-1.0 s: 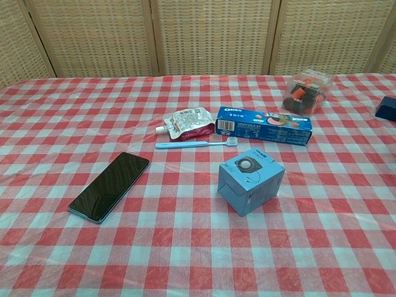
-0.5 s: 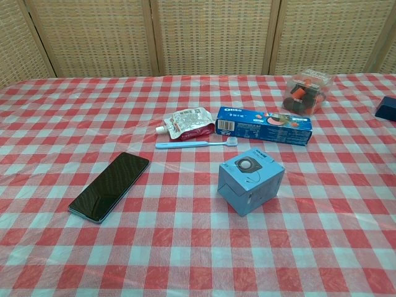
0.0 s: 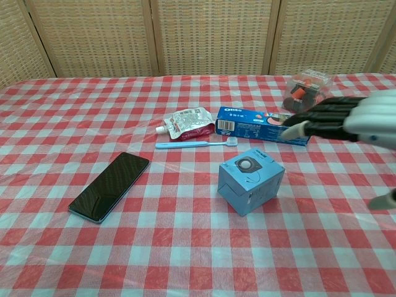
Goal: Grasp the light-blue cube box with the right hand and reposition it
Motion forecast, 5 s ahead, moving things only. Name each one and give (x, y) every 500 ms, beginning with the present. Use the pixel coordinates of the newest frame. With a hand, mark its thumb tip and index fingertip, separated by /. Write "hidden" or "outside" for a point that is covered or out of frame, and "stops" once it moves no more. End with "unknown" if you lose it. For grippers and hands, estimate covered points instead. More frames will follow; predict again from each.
light-blue cube box: (251, 181) (251, 181) (250, 180) (246, 168) (240, 151) (247, 155) (257, 158) (264, 158) (265, 157) (265, 157) (258, 149)
right robot hand: (369, 206)/(281, 137) (252, 210)/(173, 153) (245, 209)/(182, 169) (235, 197)/(204, 171) (220, 172)/(207, 144) (230, 159)/(228, 131) (251, 162)/(236, 123) (284, 162)/(251, 89) (283, 180)/(220, 127) (272, 179)/(213, 150) (261, 169)/(235, 147)

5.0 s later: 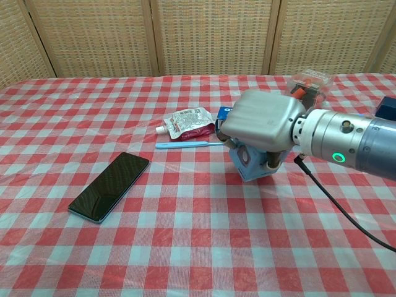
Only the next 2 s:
light-blue cube box: (258, 149) (243, 147) (236, 166) (249, 181) (253, 180)
right robot hand: (261, 169)/(235, 147) (241, 163)/(222, 131) (234, 178)/(223, 143) (259, 194)/(223, 121) (357, 146)/(337, 68)

